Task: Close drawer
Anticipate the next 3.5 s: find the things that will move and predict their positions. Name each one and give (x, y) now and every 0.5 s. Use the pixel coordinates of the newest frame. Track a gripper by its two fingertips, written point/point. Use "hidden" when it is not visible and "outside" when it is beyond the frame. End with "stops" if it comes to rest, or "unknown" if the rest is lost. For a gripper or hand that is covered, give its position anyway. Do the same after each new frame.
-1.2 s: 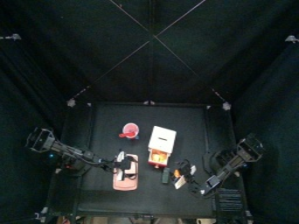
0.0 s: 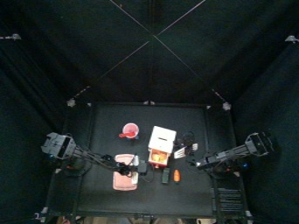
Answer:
red-fronted wooden drawer: (159, 157) (159, 157) (159, 157) (159, 157) (159, 157) (159, 157) (161, 150) (162, 145)
robot's left gripper: (149, 168)/(148, 176) (152, 149)/(154, 156) (159, 123)/(162, 129) (163, 121)/(167, 126) (160, 124)/(164, 128) stops
robot's right gripper: (172, 143)/(180, 140) (170, 152)/(171, 151) (167, 162)/(168, 161) (163, 168)/(163, 167) (159, 171)/(159, 170) (160, 168)/(160, 167) (163, 157)/(163, 156) (167, 151)/(167, 150)

